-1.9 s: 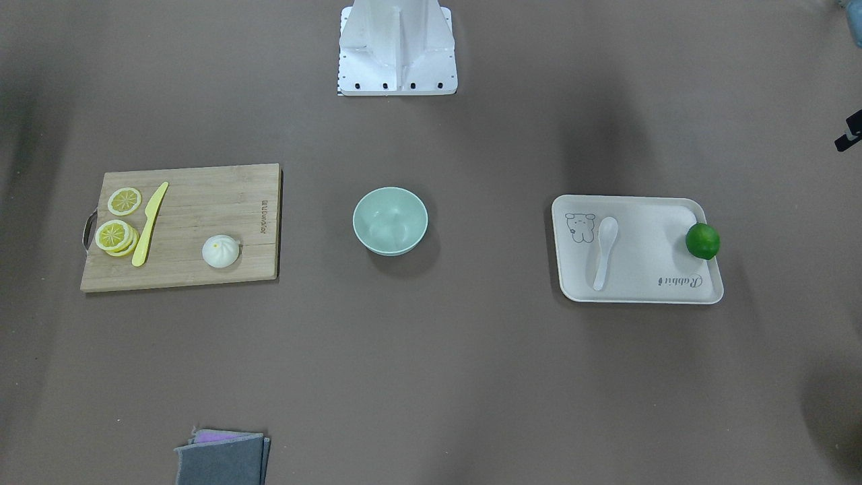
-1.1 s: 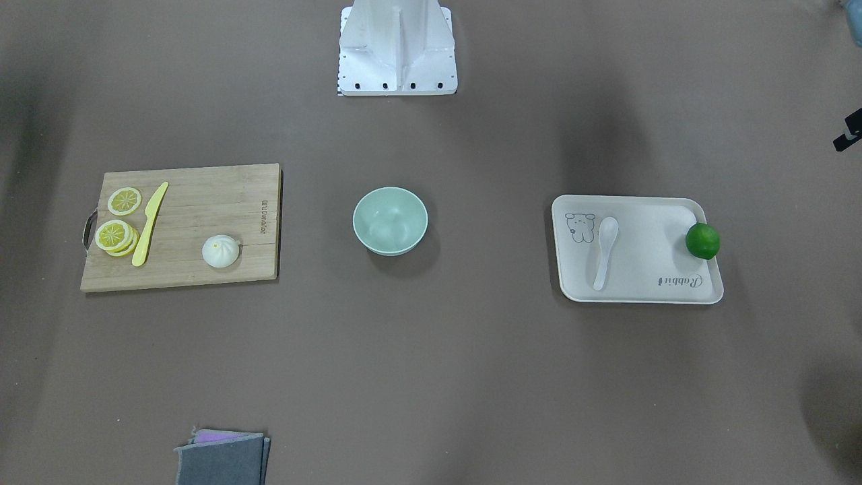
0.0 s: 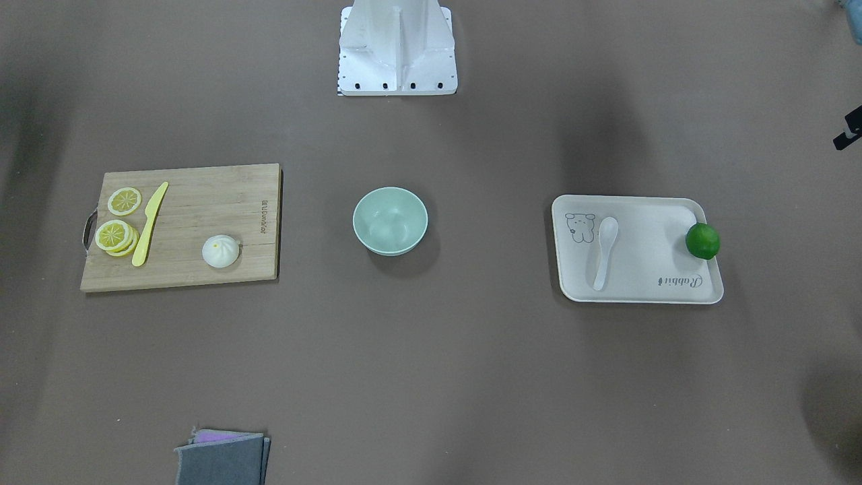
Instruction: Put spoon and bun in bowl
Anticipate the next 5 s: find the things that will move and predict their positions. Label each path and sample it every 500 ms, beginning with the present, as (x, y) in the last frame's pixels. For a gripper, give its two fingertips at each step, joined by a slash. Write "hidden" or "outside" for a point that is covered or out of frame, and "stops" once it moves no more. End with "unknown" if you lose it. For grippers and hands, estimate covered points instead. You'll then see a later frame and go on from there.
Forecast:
white ceramic spoon: (606, 251) (606, 251) (606, 251) (606, 251) (606, 251) (606, 251) (606, 251) (605, 251) (588, 250) (571, 250) (554, 249)
robot's left gripper: outside/(838, 146) outside/(838, 148) outside/(836, 152) (835, 177)/(789, 167) (733, 216)/(691, 201) (659, 251)/(622, 237) (631, 259)/(597, 247) (621, 257)/(592, 247) (609, 261)/(589, 254) (596, 259)/(592, 257) (548, 254)/(545, 253)
robot's right gripper: outside outside outside (37, 204)/outside (144, 202)/(96, 218) (209, 200)/(164, 216) (225, 202)/(181, 217) (226, 203)/(181, 218) (224, 205)/(178, 219) (224, 205)/(179, 220) (228, 211)/(185, 225)

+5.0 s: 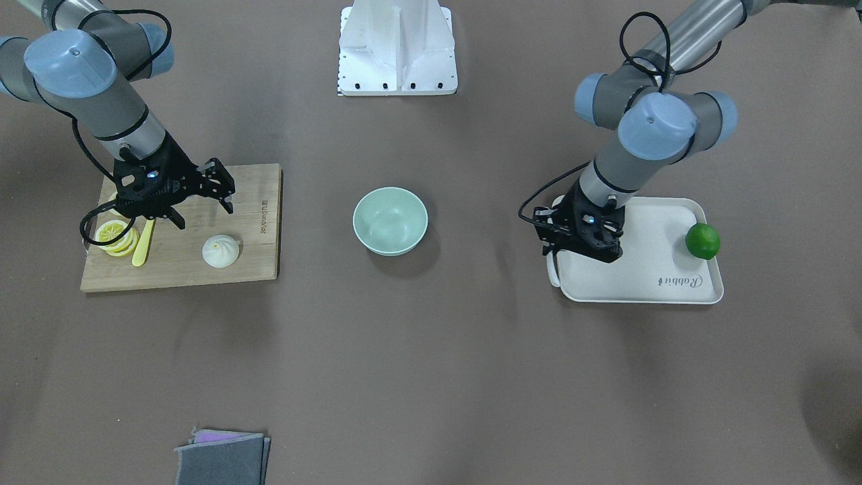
white ceramic spoon: (554, 249) (478, 234) (422, 226) (408, 233) (393, 240) stops
white steamed bun: (221, 251) (221, 251) (221, 251) (221, 251) (221, 251) (223, 249) (228, 246) (281, 236) (341, 225) (393, 216) (393, 216)
robot's left gripper: (548, 254)/(545, 253) (453, 232)/(449, 231) (406, 225)/(402, 224) (394, 226)/(388, 225) (416, 233)/(372, 223) (425, 237)/(377, 226) (463, 224)/(415, 212) (574, 224)/(527, 207) (631, 238)/(583, 219) (636, 243)/(588, 226) (665, 250)/(616, 234)
robot's right gripper: (228, 211)/(185, 225) (231, 223)/(192, 234) (228, 229)/(194, 239) (229, 236)/(195, 245) (227, 240)/(199, 247) (218, 241)/(216, 241) (228, 237)/(227, 237) (309, 212)/(307, 213) (378, 188)/(377, 188) (395, 186)/(372, 189) (352, 203)/(302, 207)

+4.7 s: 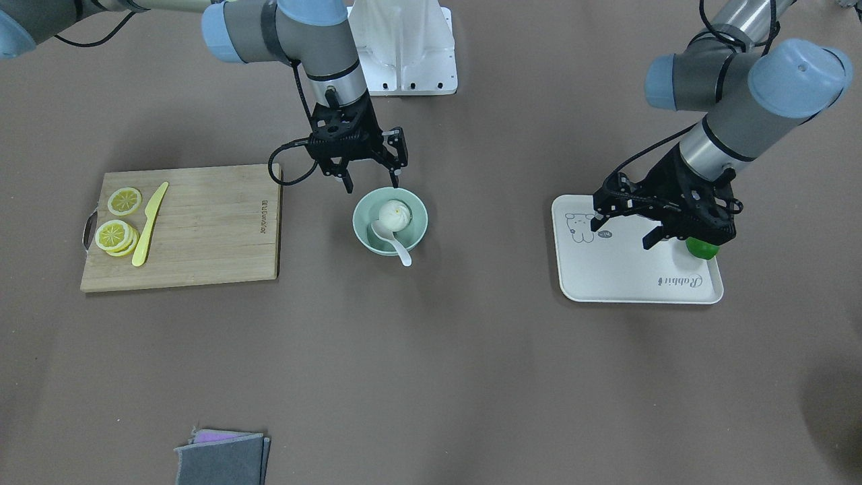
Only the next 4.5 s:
robot's left gripper: (642, 245)/(594, 229) (702, 250)/(651, 234) (811, 224)/(760, 205) (845, 185)/(800, 171) outside/(821, 157) outside/(855, 162) outside stops
robot's right gripper: (393, 188)/(354, 192) (286, 216)/(233, 223) (123, 200)/(66, 215) (14, 171)/outside outside outside outside stops

